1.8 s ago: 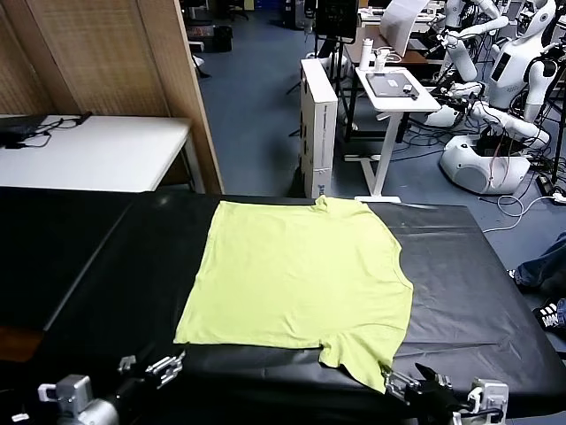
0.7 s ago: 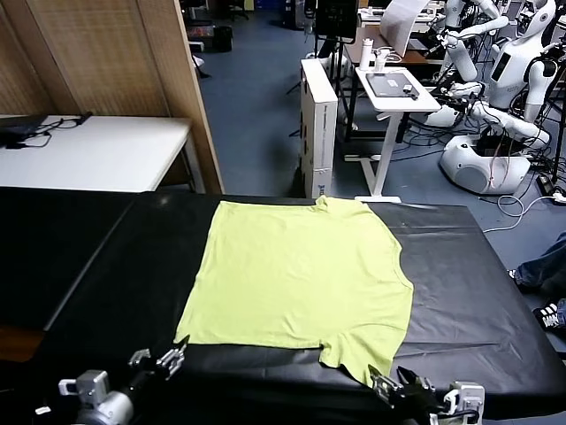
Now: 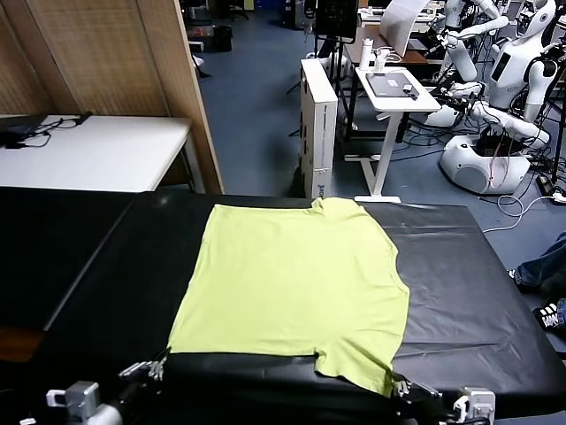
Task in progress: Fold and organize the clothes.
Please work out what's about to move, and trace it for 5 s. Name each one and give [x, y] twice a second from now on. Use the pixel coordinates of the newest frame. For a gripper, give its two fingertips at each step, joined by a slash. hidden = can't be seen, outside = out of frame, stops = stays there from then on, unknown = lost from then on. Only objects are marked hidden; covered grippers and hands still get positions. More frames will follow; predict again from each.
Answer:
lime green t-shirt: [294, 286] [287, 302] [287, 288] [288, 274] [289, 269] [289, 267] [289, 267] [289, 267] [288, 269] [276, 282] [263, 296]
robot's left gripper: [165, 352]/[169, 352] [148, 348]/[151, 348] [160, 304]/[163, 304] [177, 284]/[180, 284] [177, 277]/[180, 277] [180, 273]/[184, 273] [159, 286]/[192, 287] [163, 303]/[195, 303] [178, 307]/[181, 307] [153, 317]/[157, 318] [129, 336]/[136, 337]
robot's right gripper: [393, 379]/[390, 378] [387, 321]/[384, 321] [382, 281]/[379, 281] [374, 269]/[371, 269] [376, 266]/[373, 267] [378, 274]/[365, 276] [407, 294]/[375, 301] [407, 312]/[380, 318] [394, 319]/[391, 320] [386, 340]/[383, 341] [380, 349]/[359, 355]

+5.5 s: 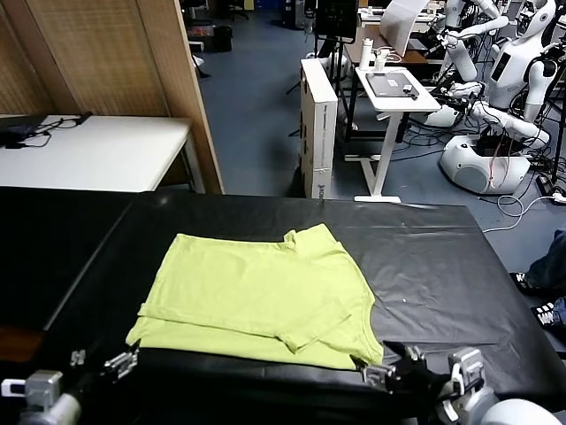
lime green t-shirt: [259, 301] [259, 301] [259, 301] [259, 301] [259, 301] [259, 301] [258, 301] [257, 307] [256, 316] [255, 323] [255, 323]
robot's left gripper: [103, 335]/[144, 336] [129, 280]/[164, 277] [148, 246]/[178, 245] [154, 234]/[182, 232] [165, 234]/[192, 233] [178, 236]/[185, 236] [173, 233]/[175, 233] [158, 244]/[161, 245] [144, 266]/[147, 267] [136, 288]/[139, 289] [125, 302]/[142, 304]
robot's right gripper: [391, 305]/[357, 316] [384, 249]/[355, 256] [363, 240]/[336, 246] [354, 238]/[327, 244] [352, 239]/[328, 245] [340, 245]/[337, 245] [344, 237]/[341, 237] [352, 255]/[350, 256] [347, 311]/[344, 312] [348, 318]/[345, 320] [353, 312]/[338, 321]

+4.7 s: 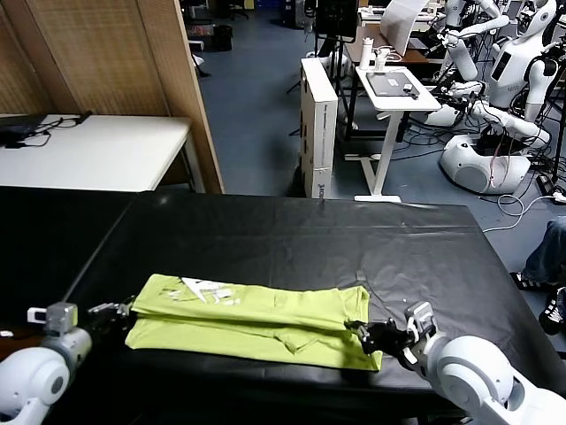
robot's left gripper: [134, 297]/[137, 298] [115, 297]/[151, 299] [126, 282]/[161, 282] [135, 286]/[168, 285] [141, 277]/[173, 276] [153, 278]/[166, 277] [149, 272]/[152, 272] [121, 277]/[150, 274] [118, 303]/[147, 295] [131, 317]/[158, 308] [140, 317]/[166, 308]
robot's right gripper: [348, 319]/[346, 321] [369, 297]/[339, 311] [382, 281]/[352, 288] [379, 286]/[350, 292] [379, 286]/[350, 292] [365, 287]/[361, 288] [364, 282]/[361, 282] [384, 258]/[355, 266] [393, 271]/[362, 281] [395, 277]/[363, 286] [391, 279]/[359, 288]

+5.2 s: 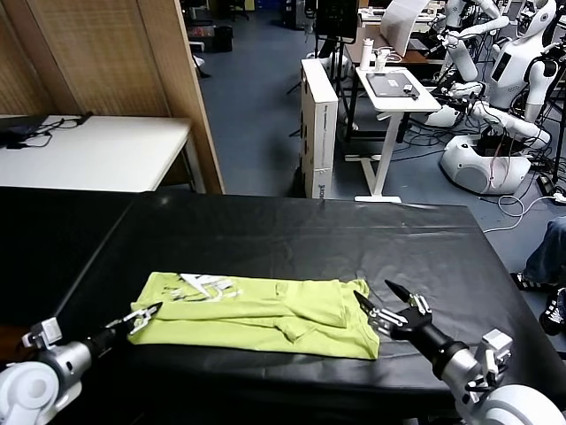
lime green t-shirt: [253, 314] [253, 314] [225, 314] [249, 313] [260, 314] [272, 314] [281, 315] stops
robot's left gripper: [142, 318]/[166, 307] [153, 313]/[157, 311] [122, 303]/[126, 302] [175, 291]/[179, 290] [252, 308]/[255, 308] [292, 306]/[295, 306] [313, 304]/[316, 304] [312, 311]/[317, 311] [299, 309]/[329, 308] [236, 300]/[265, 297] [211, 296]/[243, 294]
robot's right gripper: [389, 280]/[357, 289] [384, 284]/[352, 293] [385, 282]/[353, 290] [395, 282]/[363, 290] [398, 293]/[365, 301] [402, 301]/[368, 309] [402, 304]/[369, 311] [399, 303]/[366, 312] [382, 304]/[349, 317] [366, 285]/[335, 300] [369, 281]/[339, 297]

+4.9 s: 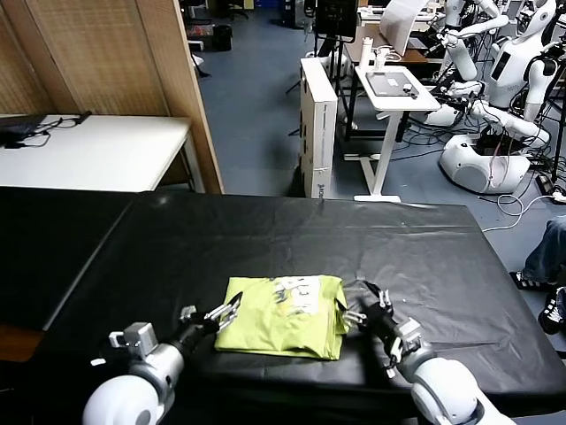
lime green t-shirt: [282, 316] [282, 316] [282, 316] [282, 316] [271, 314] [216, 303] [168, 294] [196, 297] [217, 300] [228, 303] [231, 304]
robot's left gripper: [214, 296]/[245, 294] [202, 294]/[235, 292] [213, 299]/[243, 294] [218, 305]/[246, 300] [233, 305]/[237, 304] [193, 288]/[197, 287] [101, 253]/[105, 253] [184, 268]/[188, 268] [259, 287]/[266, 287] [228, 272]/[258, 271] [196, 278]/[226, 274]
robot's right gripper: [365, 281]/[335, 297] [375, 276]/[343, 289] [378, 263]/[345, 277] [380, 266]/[347, 280] [381, 266]/[348, 280] [382, 273]/[349, 285] [380, 275]/[347, 286] [376, 284]/[343, 295] [365, 289]/[334, 301] [337, 291]/[307, 304] [297, 283]/[269, 291]

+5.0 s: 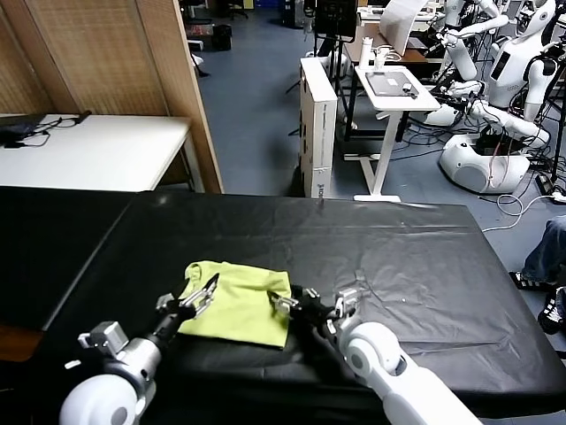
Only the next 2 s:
lime green t-shirt: [231, 304] [264, 289] [275, 285] [280, 284] [286, 282]
robot's left gripper: [196, 278]/[226, 274] [173, 287]/[204, 280] [173, 288]/[204, 281] [148, 278]/[184, 274] [114, 310]/[158, 309]
robot's right gripper: [297, 283]/[269, 291] [292, 277]/[289, 278] [337, 264]/[327, 266] [374, 241]/[343, 254] [413, 261]/[375, 275]

